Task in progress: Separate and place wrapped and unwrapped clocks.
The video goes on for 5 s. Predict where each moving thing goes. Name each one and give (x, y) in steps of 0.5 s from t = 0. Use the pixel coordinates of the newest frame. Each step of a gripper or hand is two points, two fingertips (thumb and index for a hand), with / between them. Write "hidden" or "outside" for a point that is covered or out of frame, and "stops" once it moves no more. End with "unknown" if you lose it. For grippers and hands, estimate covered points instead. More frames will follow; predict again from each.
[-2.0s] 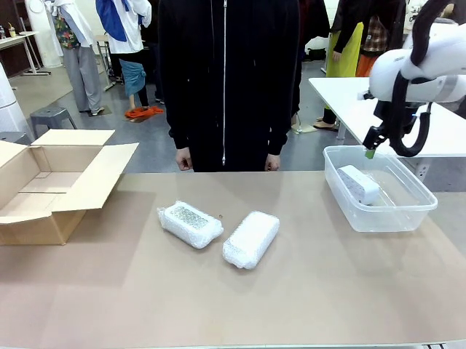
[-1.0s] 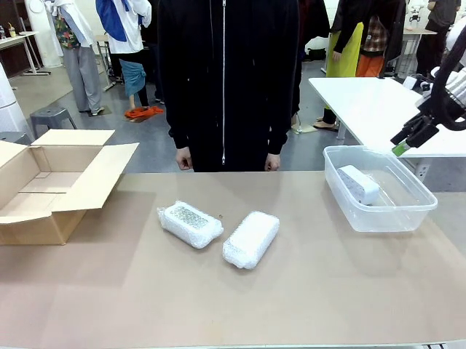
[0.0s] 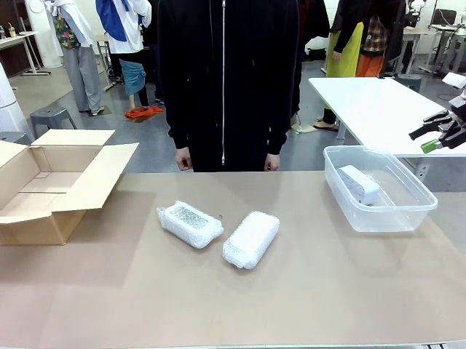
hand on the left: (191, 168)/(185, 166) (191, 168)/(185, 166) (191, 168)/(185, 166) (189, 167)/(184, 164) (183, 160)/(180, 156) (223, 112)/(216, 114) (239, 118)/(230, 128) (250, 138)/(239, 157) (256, 148)/(243, 173) (252, 143)/(241, 169) (249, 143)/(238, 169)
hand on the right: (266, 171)/(271, 169) (265, 171)/(270, 169) (265, 171)/(270, 169) (265, 171)/(270, 169) (265, 171)/(270, 169) (267, 170)/(273, 169) (272, 169)/(277, 169) (278, 169)/(282, 169) (279, 169)/(284, 169) (271, 171)/(276, 169) (269, 170)/(274, 169)
robot's left gripper: outside outside outside outside outside outside outside outside outside outside outside/(5, 111)

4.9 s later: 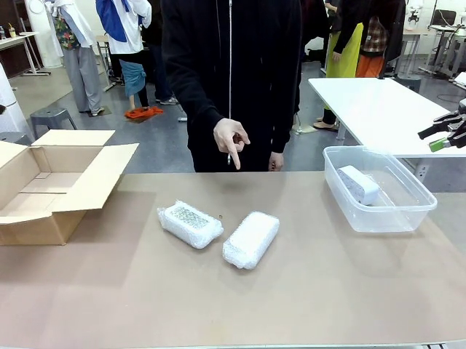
robot's left gripper: outside/(3, 112) (2, 133)/(22, 109) (20, 120)/(41, 99) (83, 123)/(108, 105) (141, 129)/(157, 112) (190, 148)/(189, 130) (207, 170)/(204, 152) (217, 186)/(212, 167) (219, 183)/(215, 166) stops

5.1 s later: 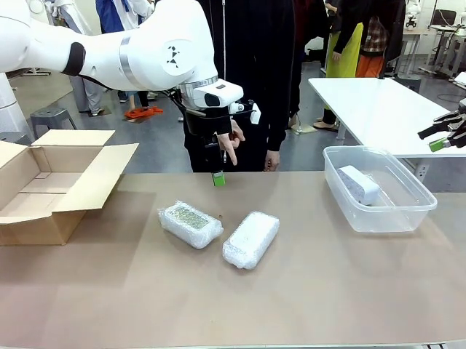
robot's left gripper: (220, 184)/(216, 166) (228, 190)/(219, 173) (251, 201)/(233, 183) (268, 218)/(246, 199) (277, 231)/(253, 213) (267, 237)/(241, 221) (268, 241)/(241, 225) (266, 244)/(239, 229) (264, 246)/(238, 230) (258, 248)/(233, 230) (255, 244)/(240, 231)

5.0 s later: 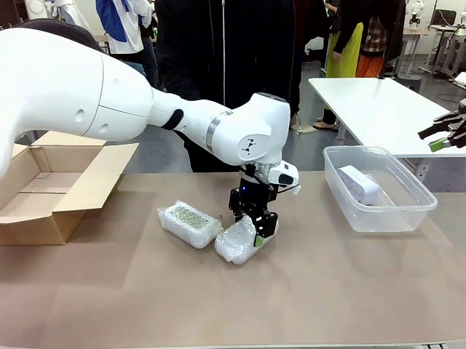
white bubble-wrapped clock: (246, 238) (249, 237) (253, 236) (230, 216) (216, 198) (212, 195) (210, 192) (210, 192) (210, 192) (207, 188) (181, 175)
robot's left gripper: (255, 244)/(240, 231) (252, 239)/(247, 235) (261, 242)/(248, 227) (230, 220)/(226, 214) (212, 199)/(212, 199) (209, 198)/(207, 185) (209, 200)/(207, 184) (209, 200)/(207, 184) (209, 200)/(207, 184) (211, 197)/(206, 181) (187, 178)/(176, 163)

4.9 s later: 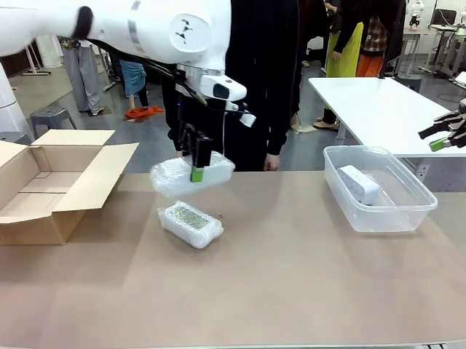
white bubble-wrapped clock: (192, 174) (134, 178) (95, 187) (72, 195) (59, 182) (50, 179) (49, 180) (49, 180) (48, 177) (48, 173) (48, 170)
robot's left gripper: (196, 181)/(186, 166) (140, 181)/(126, 167) (107, 189)/(88, 178) (83, 198)/(59, 195) (70, 181)/(51, 179) (61, 179)/(40, 178) (61, 179)/(40, 178) (61, 179)/(40, 179) (64, 178)/(43, 178) (62, 166)/(40, 166) (59, 170)/(38, 170)

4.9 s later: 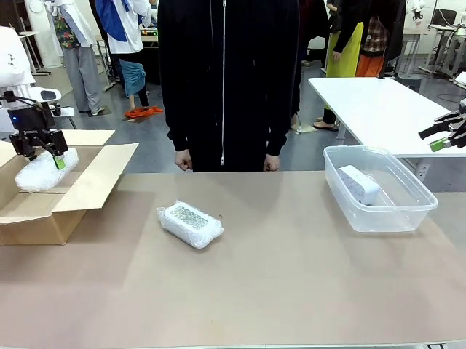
white bubble-wrapped clock: (47, 169) (49, 171) (53, 178) (58, 192) stops
robot's left gripper: (59, 169)/(37, 169) (62, 171)/(40, 172) (63, 170)/(37, 172) (63, 170)/(36, 172) (64, 168)/(37, 170) (64, 169)/(37, 170) (64, 169)/(37, 170) (64, 169)/(37, 170) (64, 168)/(37, 169) (44, 162)/(21, 159) (30, 159)/(24, 152)

